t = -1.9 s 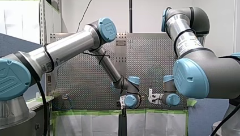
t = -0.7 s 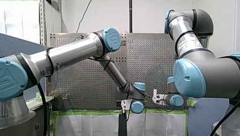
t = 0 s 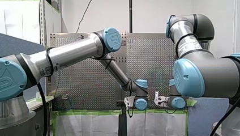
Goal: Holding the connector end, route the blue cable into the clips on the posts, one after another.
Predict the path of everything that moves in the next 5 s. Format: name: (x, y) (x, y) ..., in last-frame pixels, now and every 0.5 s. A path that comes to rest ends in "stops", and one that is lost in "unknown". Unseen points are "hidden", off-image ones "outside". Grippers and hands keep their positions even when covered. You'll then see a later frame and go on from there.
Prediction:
robot's left gripper: (141, 96) (141, 96) (143, 97) (143, 97) (145, 96) (146, 100) (147, 97) (146, 99) (145, 99) (144, 97) (144, 99)
robot's right gripper: (162, 101) (163, 101) (168, 102) (170, 101) (170, 101) (168, 102) (169, 100) (169, 98) (169, 97) (168, 95) (168, 95)

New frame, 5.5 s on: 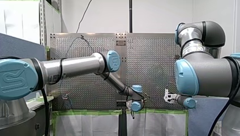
robot's left gripper: (143, 99) (141, 95) (142, 95) (141, 96) (141, 97) (143, 98) (145, 94) (144, 99) (147, 101) (147, 100) (147, 99)

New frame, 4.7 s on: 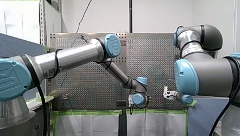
robot's left gripper: (147, 99) (147, 99) (147, 99) (152, 95) (145, 85) (135, 81) (132, 77) (130, 73) (126, 69) (122, 67) (117, 65)

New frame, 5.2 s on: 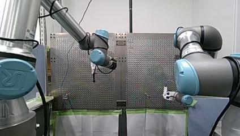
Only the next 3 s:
robot's left gripper: (115, 65) (113, 57) stops

